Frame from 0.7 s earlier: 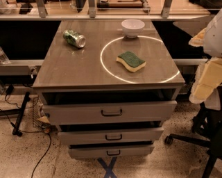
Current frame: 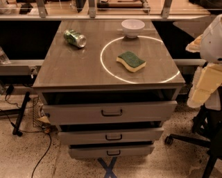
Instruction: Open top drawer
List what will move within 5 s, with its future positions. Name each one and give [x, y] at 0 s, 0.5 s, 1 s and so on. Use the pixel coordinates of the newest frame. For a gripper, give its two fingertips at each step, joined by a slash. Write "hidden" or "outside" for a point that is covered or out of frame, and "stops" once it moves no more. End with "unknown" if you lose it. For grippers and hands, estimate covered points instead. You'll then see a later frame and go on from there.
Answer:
gray drawer with black handle: [110, 108] [110, 108] [110, 108] [110, 108] [110, 108] [110, 108] [110, 108] [110, 111] [110, 116] [110, 117] [111, 119]
white gripper with yellow padded fingers: [186, 49]/[191, 106] [171, 71]/[180, 127] [156, 93]/[168, 148] [153, 93]/[164, 146] [145, 94]/[149, 140] [142, 96]/[145, 135] [140, 99]/[140, 131] [140, 106]/[140, 126] [140, 116]/[142, 127] [142, 119]/[144, 129] [145, 120]/[147, 135]

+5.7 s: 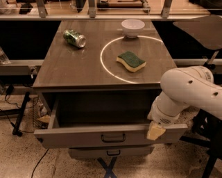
gray drawer with black handle: [111, 120] [111, 121] [111, 121] [111, 121] [111, 121] [111, 122] [111, 124] [111, 130] [112, 135] [112, 137] [112, 137]
white gripper with yellow padded fingers: [148, 118]/[151, 139] [147, 106]/[152, 136] [144, 108]/[148, 127] [140, 113]/[142, 117] [135, 114]/[137, 118] [132, 119]/[134, 122] [132, 128]/[134, 131] [136, 138]/[138, 142] [139, 147]/[142, 151] [141, 151]/[143, 155] [144, 140]/[146, 144]

